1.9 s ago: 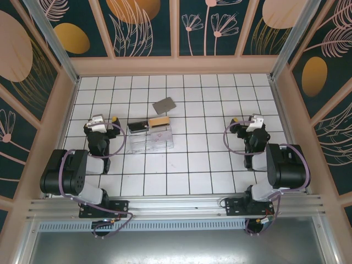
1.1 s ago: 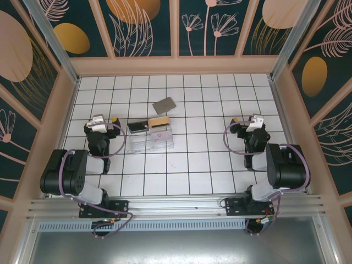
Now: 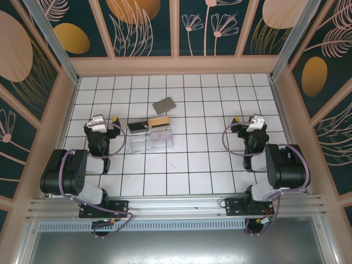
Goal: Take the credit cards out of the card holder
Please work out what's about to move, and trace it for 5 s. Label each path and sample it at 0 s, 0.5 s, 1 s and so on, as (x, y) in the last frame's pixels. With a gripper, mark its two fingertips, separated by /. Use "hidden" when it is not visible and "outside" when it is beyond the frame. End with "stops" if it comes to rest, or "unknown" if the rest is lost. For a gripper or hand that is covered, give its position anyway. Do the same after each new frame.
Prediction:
grey card holder wallet: (164, 106) (164, 106) (164, 106) (164, 106) (164, 106) (164, 106) (163, 106) (166, 109) (184, 125) (201, 141) (199, 146)
robot's left gripper: (93, 121)/(113, 118) (93, 118)/(113, 114) (87, 102)/(103, 91) (96, 109)/(110, 98) (98, 111)/(112, 100) (99, 112)/(113, 101) (99, 112)/(113, 101) (101, 112)/(114, 102) (116, 105)/(131, 97) (138, 107)/(153, 103) (136, 112)/(154, 109)
robot's right gripper: (238, 118)/(257, 120) (236, 118)/(255, 120) (235, 88)/(250, 95) (193, 97)/(198, 100) (173, 98)/(176, 100) (171, 100)/(175, 103) (173, 104)/(176, 106) (178, 108)/(179, 108) (211, 114)/(212, 114) (211, 138)/(212, 138) (208, 139)/(213, 141)

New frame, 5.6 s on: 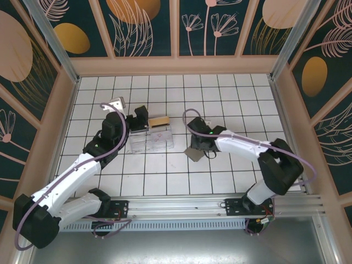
grey card holder wallet: (196, 151) (196, 151) (196, 151) (194, 153) (191, 154) (191, 156) (192, 158) (192, 158) (196, 157) stops
robot's left gripper: (123, 111)/(142, 107) (123, 111)/(142, 107) (122, 112)/(141, 108) (123, 112)/(141, 108) (139, 121)/(146, 119) (176, 147)/(176, 147) (187, 151)/(187, 151) (188, 153)/(188, 152) (185, 149)/(188, 148) stops
robot's right gripper: (196, 142)/(205, 143) (196, 148)/(204, 149) (199, 149)/(201, 149) (199, 147)/(199, 147) (192, 146)/(193, 146) (192, 151)/(193, 151) (193, 154)/(194, 153) (197, 151)/(198, 151) (205, 147)/(213, 148) (199, 153)/(209, 154) (204, 153)/(205, 153)

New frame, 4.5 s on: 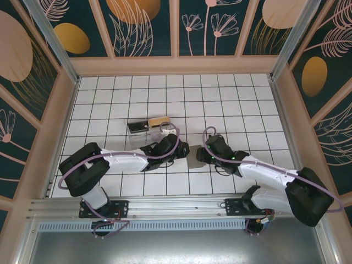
grey card holder wallet: (196, 157) (195, 156) (191, 154) (189, 151) (190, 150) (186, 151) (186, 151) (186, 151) (190, 150) stops
robot's left gripper: (184, 148)/(188, 147) (184, 148)/(187, 147) (174, 135)/(188, 134) (162, 127)/(178, 126) (172, 139)/(184, 139) (178, 145)/(186, 145) (152, 139)/(171, 135) (142, 143)/(160, 137) (145, 144)/(163, 139) stops
robot's right gripper: (200, 153)/(209, 154) (204, 153)/(205, 153) (197, 146)/(197, 146) (189, 142)/(190, 142) (209, 150)/(217, 152) (202, 147)/(211, 149) (183, 150)/(196, 149) (183, 153)/(195, 151) (194, 147)/(203, 146) (189, 152)/(198, 150) (193, 153)/(194, 153)

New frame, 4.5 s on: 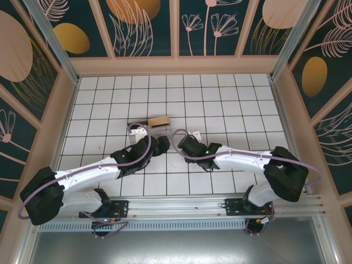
grey card holder wallet: (192, 151) (189, 151) (187, 151) (191, 150) (196, 150) (200, 150) stops
robot's left gripper: (147, 144)/(164, 139) (147, 144)/(164, 139) (147, 145)/(165, 140) (161, 145)/(175, 142) (180, 145)/(189, 145) (186, 148)/(196, 147) (189, 148)/(199, 147) (194, 149)/(204, 148) (195, 149)/(204, 148) (187, 147)/(199, 146) (185, 148)/(197, 147)
robot's right gripper: (189, 152)/(198, 150) (193, 153)/(194, 153) (185, 151)/(185, 151) (204, 152)/(205, 152) (214, 155)/(215, 156) (214, 156)/(217, 157) (214, 156)/(217, 157) (213, 156)/(218, 157) (215, 152)/(216, 152) (215, 156)/(215, 156) (215, 156)/(215, 156)

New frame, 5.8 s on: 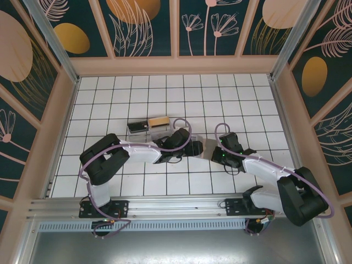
robot's left gripper: (189, 149)/(201, 148) (196, 149)/(207, 148) (205, 148)/(216, 148) (199, 145)/(210, 145) (185, 141)/(196, 139) (186, 143)/(194, 143) (187, 143)/(189, 143) (185, 146)/(188, 146) stops
robot's right gripper: (215, 156)/(216, 156) (215, 156)/(216, 156) (222, 149)/(225, 150) (218, 149)/(222, 151) (214, 151)/(219, 153) (214, 151)/(218, 152) (211, 138)/(215, 139) (201, 139)/(203, 140) (200, 144)/(202, 145) (198, 146)/(199, 147) (197, 146)/(200, 147)

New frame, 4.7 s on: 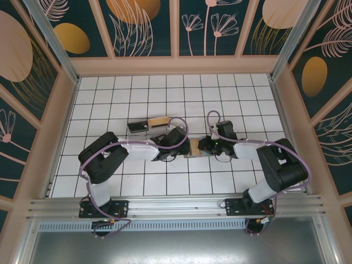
gold credit card with black stripe: (193, 146) (195, 147) (197, 147) (200, 147) (204, 146) (208, 146) (199, 133) (189, 119) (169, 112) hidden hidden
robot's left gripper: (185, 147)/(188, 147) (185, 147)/(188, 147) (185, 147)/(188, 147) (185, 146)/(188, 146) (186, 146)/(188, 146) (186, 146)/(188, 146) (182, 139)/(192, 138) (147, 127)/(166, 123) (123, 136)/(141, 131) (119, 138)/(138, 132) (119, 139)/(138, 133)
robot's right gripper: (198, 146)/(199, 147) (198, 147)/(199, 147) (202, 147)/(203, 147) (202, 146)/(204, 148) (202, 148)/(203, 148) (212, 146)/(213, 146) (217, 139)/(217, 139) (194, 121)/(194, 121) (173, 111)/(173, 110) (164, 123)/(164, 123) (162, 122)/(162, 122)

